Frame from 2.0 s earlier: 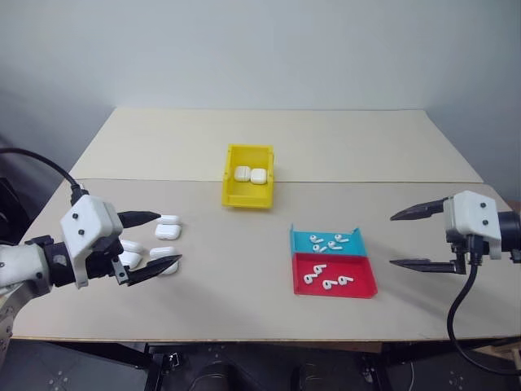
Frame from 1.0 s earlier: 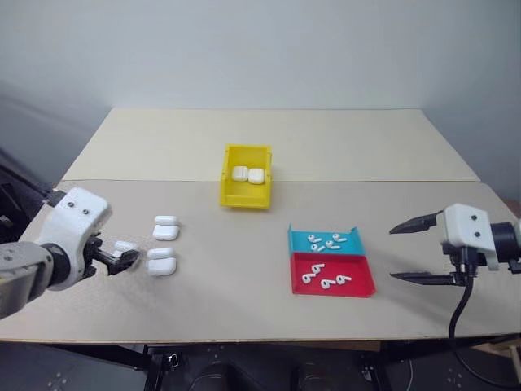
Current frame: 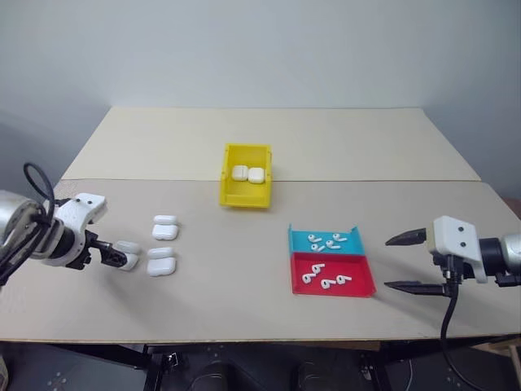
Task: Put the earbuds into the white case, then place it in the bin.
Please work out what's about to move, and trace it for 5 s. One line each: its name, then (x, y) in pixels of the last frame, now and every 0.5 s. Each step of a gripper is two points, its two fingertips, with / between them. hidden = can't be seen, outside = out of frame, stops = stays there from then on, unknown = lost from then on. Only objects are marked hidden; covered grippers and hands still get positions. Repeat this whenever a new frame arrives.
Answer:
white earbud charging case: (128, 254) (128, 254) (128, 254) (126, 254) (142, 254) (184, 257) (225, 259) (240, 263) (241, 262) (242, 260) (244, 259)
left gripper: (103, 243)/(127, 261) (109, 245)/(136, 260) (114, 248)/(145, 261) (115, 251)/(139, 261) (134, 251)/(154, 263) (181, 248)/(198, 269) (227, 245)/(241, 275) (245, 247)/(257, 280) (245, 246)/(258, 279) stops
right gripper: (385, 244)/(384, 283) (384, 245)/(382, 284) (383, 247)/(381, 286) (383, 246)/(380, 285) (379, 248)/(376, 286) (368, 254)/(366, 290) (356, 260)/(357, 293) (344, 263)/(345, 290) (342, 267)/(344, 289) (341, 272)/(342, 287) (338, 266)/(339, 277)

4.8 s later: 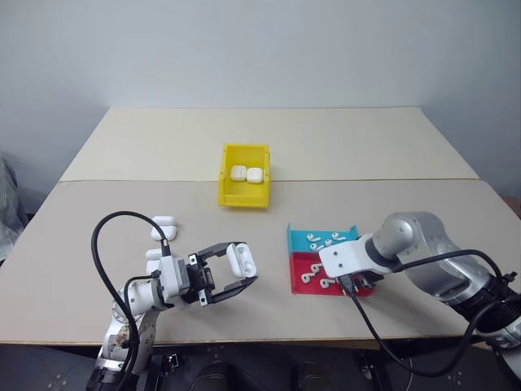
white earbud charging case: (242, 260) (248, 259) (255, 258) (272, 246) (277, 245) (276, 246) (276, 246) (253, 262) (246, 275) (244, 279) (243, 279)
white earbud: hidden hidden (330, 235) (310, 203) (289, 213) (280, 225) (279, 233) (257, 253) (250, 266) (247, 270) (247, 270)
left gripper: (245, 243)/(258, 277) (252, 242)/(265, 277) (260, 241)/(271, 276) (281, 228)/(288, 268) (285, 226)/(291, 269) (283, 225)/(291, 270) (283, 225)/(291, 270) (260, 245)/(264, 283) (253, 259)/(257, 294) (250, 262)/(255, 297) (250, 262)/(254, 297)
right gripper: (340, 275)/(342, 286) (334, 253)/(336, 265) (328, 232)/(329, 244) (306, 196)/(304, 211) (283, 204)/(283, 221) (275, 216)/(274, 232) (275, 218)/(275, 242) (300, 212)/(301, 238) (324, 220)/(328, 238) (333, 225)/(337, 238) (331, 228)/(335, 240)

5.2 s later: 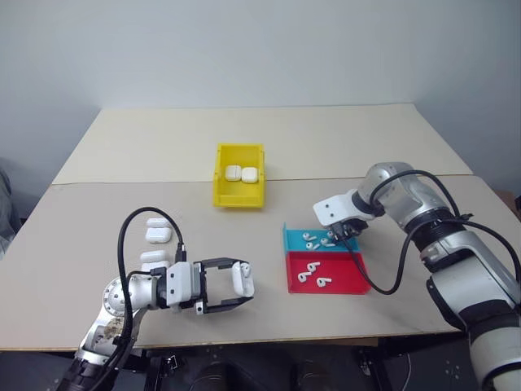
white earbud charging case: (243, 279) (241, 279) (241, 280) (241, 280) (260, 247) (279, 233) (293, 226) (294, 225) (294, 225) (296, 233) (307, 225)
white earbud: (246, 270) (244, 270) (244, 271) (244, 271) (261, 237) (282, 224) (298, 216) (299, 215) (298, 215) (300, 224) (311, 215)
white earbud: (335, 235) (335, 235) (335, 235) (334, 233) (328, 178) (328, 188) (317, 219) (306, 229) (301, 232) (302, 240) hidden
left gripper: (249, 262)/(253, 297) (247, 263)/(252, 297) (247, 264)/(252, 299) (247, 264)/(252, 299) (265, 230)/(274, 266) (286, 216)/(295, 256) (302, 208)/(310, 250) (303, 207)/(311, 250) (302, 208)/(309, 250) (300, 218)/(304, 253) (309, 209)/(315, 248)
right gripper: (330, 229)/(334, 241) (331, 231)/(334, 240) (331, 231)/(334, 239) (333, 230)/(335, 237) (326, 173)/(323, 184) (328, 182)/(324, 194) (316, 212)/(312, 225) (306, 219)/(302, 234) (305, 212)/(301, 230) (313, 191)/(313, 194) (282, 235)/(281, 239)

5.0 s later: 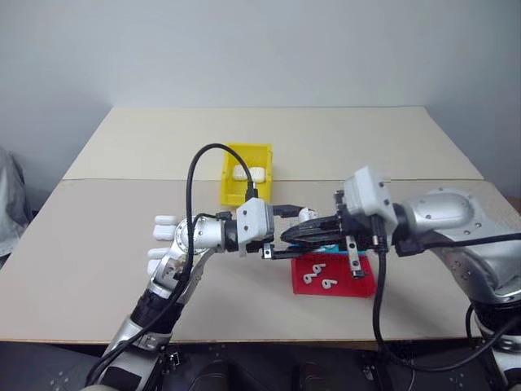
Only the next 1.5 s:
white earbud charging case: (307, 225) (306, 224) (265, 134) (251, 167)
left gripper: (309, 209)/(315, 248) (307, 207)/(317, 243) (255, 124)/(277, 145) (243, 154)/(265, 160)
right gripper: (282, 235)/(281, 239) (296, 223)/(296, 226) (326, 188)/(325, 191) (320, 199)/(319, 202)

